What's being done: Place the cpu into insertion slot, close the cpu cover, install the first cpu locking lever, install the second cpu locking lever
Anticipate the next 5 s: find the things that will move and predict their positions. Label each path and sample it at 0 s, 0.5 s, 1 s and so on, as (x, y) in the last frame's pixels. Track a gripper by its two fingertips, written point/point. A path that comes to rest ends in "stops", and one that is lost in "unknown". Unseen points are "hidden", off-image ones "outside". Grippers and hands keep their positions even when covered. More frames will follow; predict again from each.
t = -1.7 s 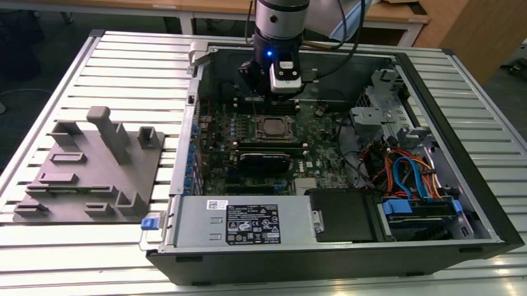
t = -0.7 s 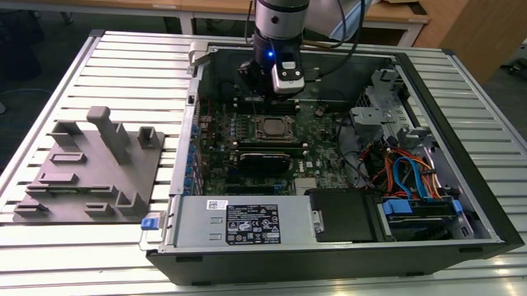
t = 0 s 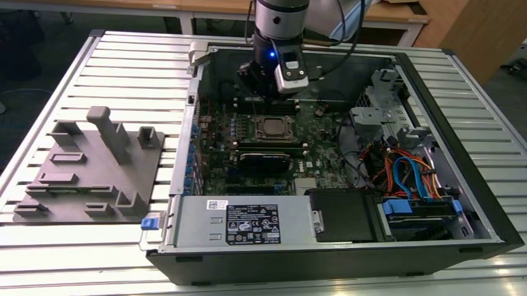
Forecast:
gripper: (267, 114)/(267, 114) (267, 114)/(267, 114) (267, 114)/(266, 114) (266, 114)/(266, 114) (266, 114)/(266, 114) (265, 114)/(265, 114) (265, 114)/(265, 114) (265, 114)/(265, 114) (263, 114)/(263, 114) (260, 114)/(260, 114) (256, 114)/(256, 114)

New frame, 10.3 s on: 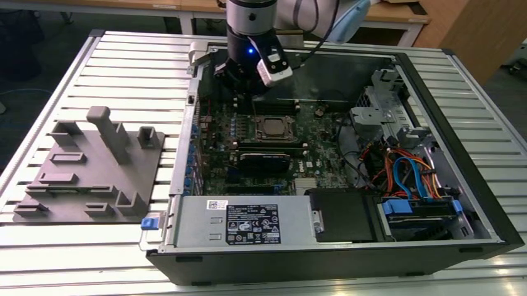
metal cpu locking lever: (254, 105) (254, 105) (254, 105) (254, 105) (255, 105) (257, 104) (258, 104) (261, 105) (272, 109) stops
gripper: (248, 110)/(247, 110) (247, 108)/(247, 108) (247, 105)/(246, 105) (247, 103)/(247, 103) (251, 103)/(251, 103) (254, 103)/(254, 103) stops

